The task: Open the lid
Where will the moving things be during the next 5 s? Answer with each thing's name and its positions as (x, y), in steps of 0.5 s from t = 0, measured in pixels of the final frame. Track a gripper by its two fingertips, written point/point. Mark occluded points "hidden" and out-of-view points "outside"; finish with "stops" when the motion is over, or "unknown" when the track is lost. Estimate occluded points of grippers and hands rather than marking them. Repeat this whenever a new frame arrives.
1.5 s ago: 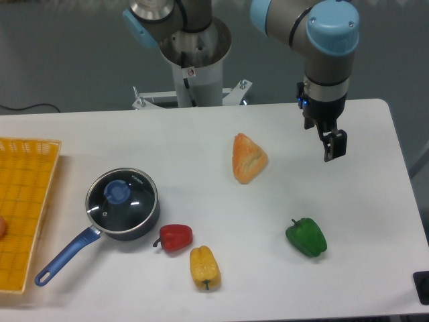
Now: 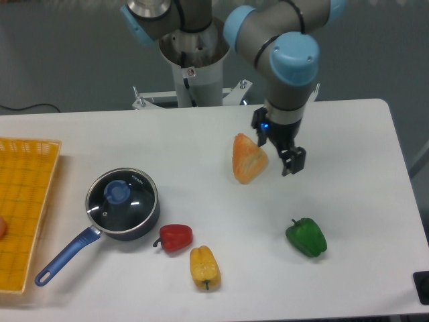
gripper: (286, 172)/(264, 145) (241, 184)/(217, 158) (196, 191)/(172, 167) (148, 198)/(125, 174) (129, 201)/(106, 179) (124, 200)/(102, 177) (125, 201)/(104, 178) (125, 202)/(104, 180) (125, 202)/(105, 180) (130, 203)/(109, 181) (129, 202)/(112, 185)

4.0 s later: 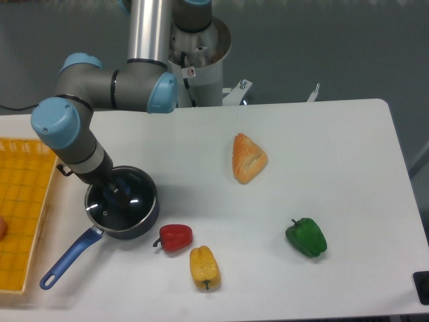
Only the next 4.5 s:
glass lid with blue knob: (121, 199) (119, 199) (118, 199) (118, 198) (120, 198) (128, 198) (143, 199) (164, 202) (183, 202) (191, 202)
gripper: (125, 202)/(105, 180) (130, 203)/(109, 181) (129, 202)/(112, 185) (129, 202)/(115, 187) (131, 202)/(117, 188) (140, 203)/(125, 188) (154, 203)/(139, 187) (176, 208)/(162, 191) (196, 208)/(182, 191) unknown

